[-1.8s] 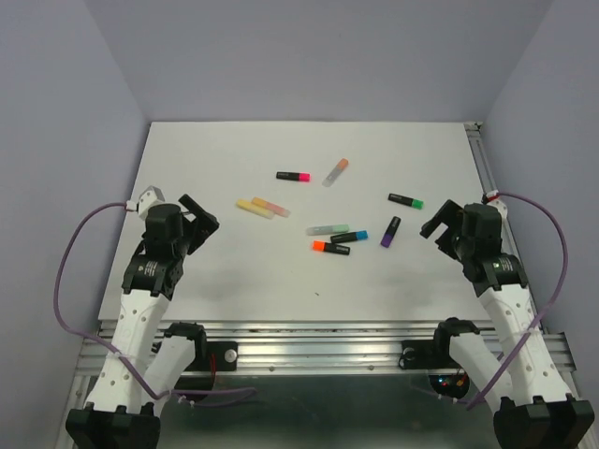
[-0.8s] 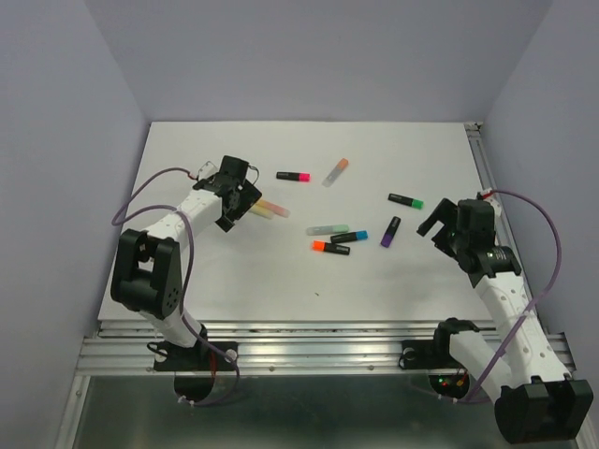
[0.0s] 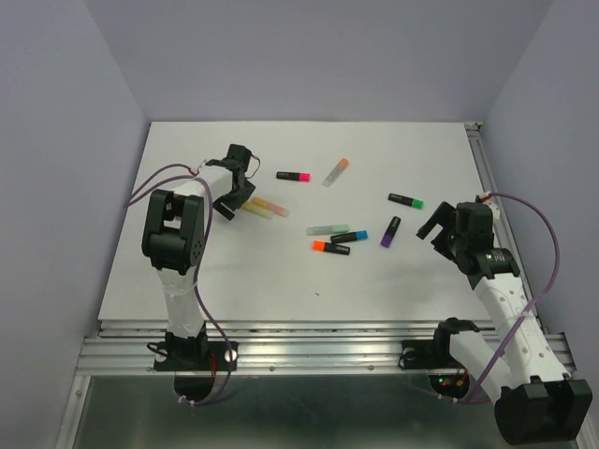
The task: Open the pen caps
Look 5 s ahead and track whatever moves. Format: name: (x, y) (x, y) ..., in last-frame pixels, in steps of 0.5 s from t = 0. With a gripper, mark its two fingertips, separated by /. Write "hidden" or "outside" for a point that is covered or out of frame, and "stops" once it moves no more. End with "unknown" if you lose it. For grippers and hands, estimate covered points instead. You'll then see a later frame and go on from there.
pastel yellow highlighter: (256, 210) (256, 210) (252, 221) (261, 232) (298, 242) (313, 247) (315, 245) (323, 264) (367, 253) (414, 251) (419, 255)
robot's left gripper: (231, 217)/(245, 200) (236, 217)/(248, 201) (243, 211)/(246, 208) (238, 228)/(243, 224) (291, 228)/(298, 224) (306, 235)/(312, 231) (307, 237)/(313, 232) (289, 208)/(294, 202) (234, 205)/(239, 199) (207, 233)/(213, 228) (203, 238)/(218, 226)
robot's right gripper: (422, 229)/(448, 248) (425, 230)/(452, 250) (425, 230)/(451, 249) (390, 233)/(411, 238) (332, 268)/(346, 261) (304, 266)/(322, 260) (306, 255)/(308, 255) (310, 265)/(312, 264) (345, 262)/(348, 262) (413, 250)/(417, 252) (416, 251)/(431, 260)

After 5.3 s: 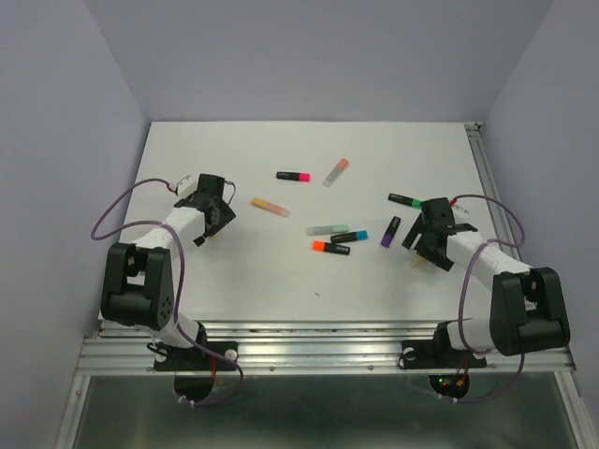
pastel peach highlighter: (272, 208) (272, 208) (272, 208) (271, 209) (267, 216) (271, 233) (287, 246) (292, 245) (295, 248) (311, 287) (360, 254)
pale orange cap: (259, 202) (259, 202) (259, 202) hidden hidden hidden hidden hidden (287, 227) hidden hidden
robot's left gripper: (203, 237)/(224, 221) (233, 215)/(255, 197) (250, 214)/(270, 197) (253, 213)/(266, 201) (258, 209)/(264, 204) (266, 219)/(272, 214) (278, 238)/(285, 232) (288, 236)/(294, 231) (286, 233)/(292, 228) (252, 215)/(257, 208) (243, 228)/(250, 223)
robot's right gripper: (411, 248)/(438, 263) (415, 227)/(442, 244) (413, 226)/(439, 242) (413, 225)/(440, 242) (401, 227)/(426, 240) (316, 279)/(336, 269) (287, 276)/(311, 263) (279, 260)/(294, 254) (286, 259)/(290, 258) (290, 320)/(292, 318) (351, 262)/(356, 262)

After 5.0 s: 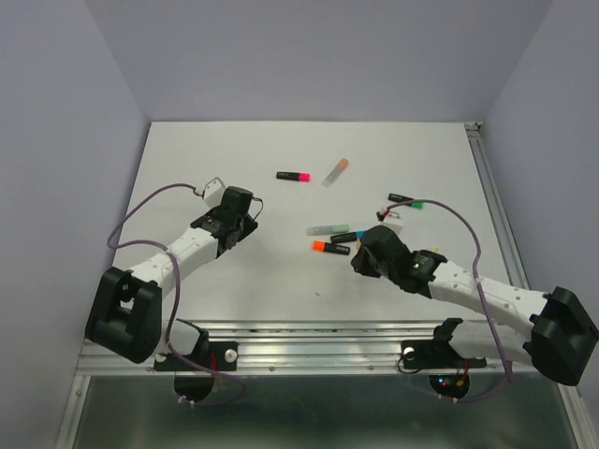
pastel peach highlighter: (360, 254) hidden hidden hidden (398, 259) stops
black highlighter with purple tip: hidden hidden hidden hidden (391, 230) (391, 229) (391, 227) (368, 232) (346, 234) (343, 233) (342, 232)
purple cap: hidden (387, 241) (387, 241) (387, 241) (387, 241) (386, 240) (386, 239) (363, 243) (342, 246) hidden hidden
robot's left gripper: (243, 228)/(250, 223) (236, 248)/(248, 241) (233, 248)/(256, 235) (234, 242)/(258, 228) (235, 238)/(262, 223) (237, 237)/(263, 223) (244, 237)/(269, 225) (306, 248)/(329, 249) (322, 248)/(344, 252) (330, 250)/(344, 252) (333, 251)/(344, 253)
robot's right gripper: (352, 262)/(356, 262) (399, 257)/(403, 259) (396, 256)/(400, 257) (389, 255)/(412, 263) (383, 217)/(412, 231) (385, 225)/(407, 236) (390, 224)/(396, 227) (349, 225)/(355, 227) (337, 232)/(343, 235) stops

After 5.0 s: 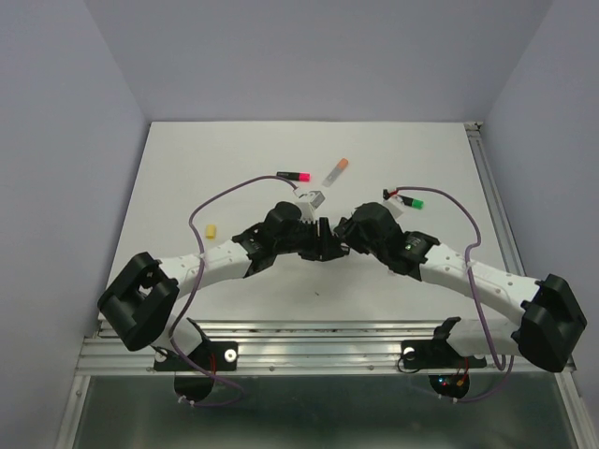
black highlighter with purple tip: (342, 232) (337, 232) (349, 202) (382, 215) (413, 250) (412, 254) (412, 254) (412, 254) hidden hidden hidden
robot's left gripper: (333, 251)/(344, 253) (334, 251)/(338, 252) (347, 287)/(352, 288) (286, 255)/(291, 254) (252, 256)/(257, 254) (242, 262)/(263, 253) (243, 253)/(270, 242) stops
robot's right gripper: (337, 229)/(343, 233) (334, 228)/(340, 232) (354, 186)/(360, 191) (389, 209)/(395, 213) (414, 243)/(421, 247) (412, 245)/(423, 252) (397, 235)/(426, 249) (330, 264)/(355, 252) (324, 261)/(347, 244) (322, 261)/(343, 243) (322, 261)/(342, 244)

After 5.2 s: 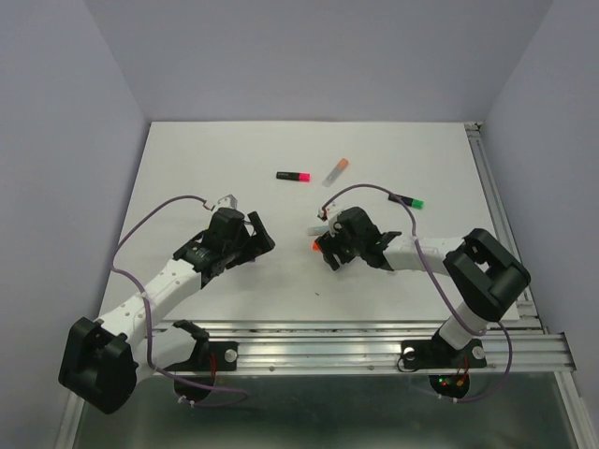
black highlighter with orange tip: (333, 248) (330, 253) (323, 259) (316, 263) (313, 265) (312, 264) (309, 264) (304, 264) (306, 264) (315, 294) (351, 287)
bright orange cap: (318, 246) (316, 247) (311, 250) (305, 252) (303, 253) (303, 252) (300, 251) (296, 251) (297, 251) (253, 216) (228, 230)
robot's left gripper: (247, 254)/(273, 243) (246, 255)/(273, 243) (267, 258)/(289, 249) (288, 256)/(306, 247) (296, 249)/(308, 243) (300, 245)/(305, 242) (298, 245)/(302, 242) (294, 245)/(298, 242) (295, 246)/(299, 243) (230, 198)/(233, 193) (222, 228)/(226, 224)
robot's right gripper: (323, 259)/(339, 245) (324, 256)/(329, 251) (318, 264)/(323, 259) (310, 267)/(316, 262) (305, 266)/(310, 263) (302, 264)/(308, 261) (299, 263)/(305, 260) (294, 265)/(301, 260) (292, 266)/(298, 262) (298, 321)/(303, 316) (345, 267)/(354, 268)

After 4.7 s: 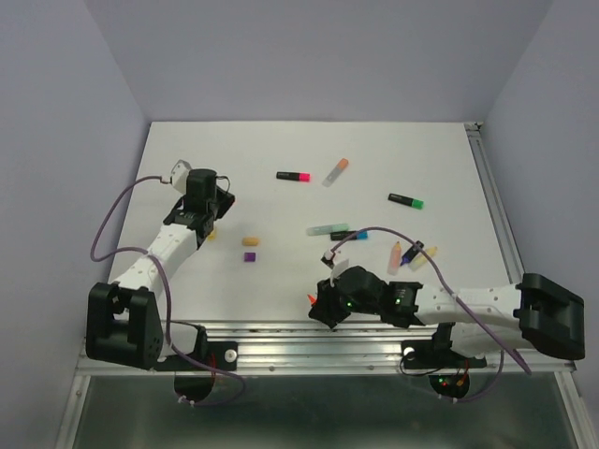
black highlighter with orange tip: (319, 310) (373, 271) (380, 269) stops
bright orange cap: (231, 199) (226, 250) (228, 255) stops
robot's left gripper: (226, 200)/(230, 196) (221, 248)/(225, 243) (216, 258)/(228, 247) (218, 253)/(241, 233) (225, 241)/(248, 224) stops
robot's right gripper: (309, 313)/(316, 309) (364, 267)/(373, 269) (376, 266)/(386, 268) (360, 250)/(392, 256) (346, 244)/(370, 222) (354, 241)/(369, 217) (352, 248)/(363, 224) (348, 252)/(357, 232) (348, 254)/(359, 237) (351, 256)/(360, 244) (352, 259)/(357, 253)

